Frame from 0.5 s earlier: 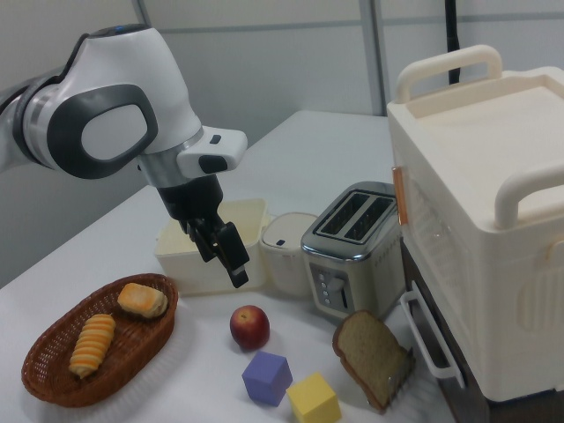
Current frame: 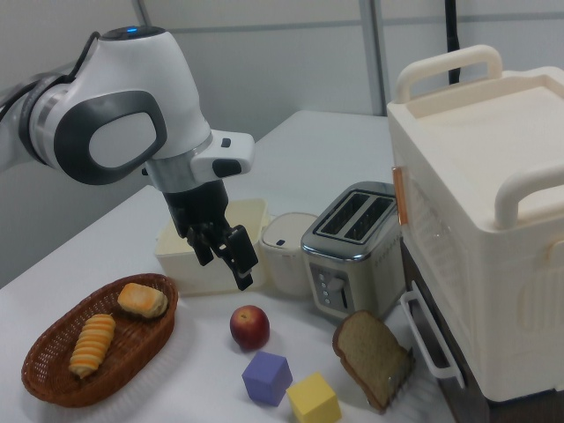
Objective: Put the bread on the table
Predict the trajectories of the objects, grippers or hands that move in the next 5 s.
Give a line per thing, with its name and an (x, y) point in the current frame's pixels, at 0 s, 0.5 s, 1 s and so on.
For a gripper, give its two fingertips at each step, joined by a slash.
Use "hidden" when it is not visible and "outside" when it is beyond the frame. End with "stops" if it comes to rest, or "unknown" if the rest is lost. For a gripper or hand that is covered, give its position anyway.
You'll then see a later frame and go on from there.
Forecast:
long striped bread roll: (93, 345) (93, 345) (93, 345) (93, 345) (93, 345) (93, 345) (93, 346) (99, 344) (107, 342) (121, 322) (138, 293)
gripper: (246, 285)/(211, 264) (214, 298)/(178, 281) (131, 292)/(90, 290) (100, 306)/(62, 308) (98, 319)/(61, 323) (102, 333)/(64, 340) (106, 340)/(67, 348) (115, 341)/(76, 349) (108, 346)/(99, 348) (110, 316)/(104, 318) (112, 286)/(108, 287)

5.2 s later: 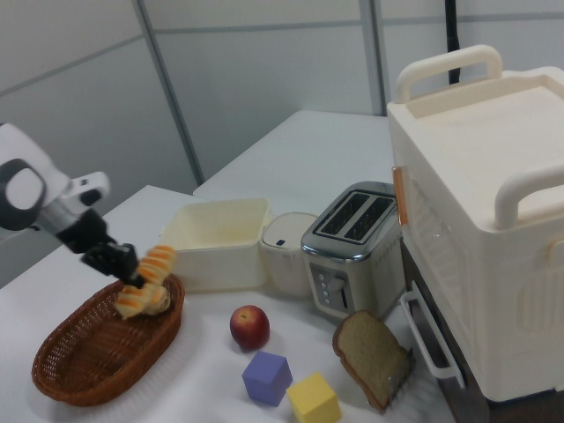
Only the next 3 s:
long striped bread roll: (145, 281) (173, 296) (182, 320) (178, 349) (174, 379) (173, 386) (173, 386)
gripper: (142, 285)/(137, 286) (186, 305)/(182, 305) (176, 312)/(166, 310) (181, 313)/(155, 309) (224, 292)/(202, 278) (249, 275)/(223, 249) (254, 270)/(226, 243)

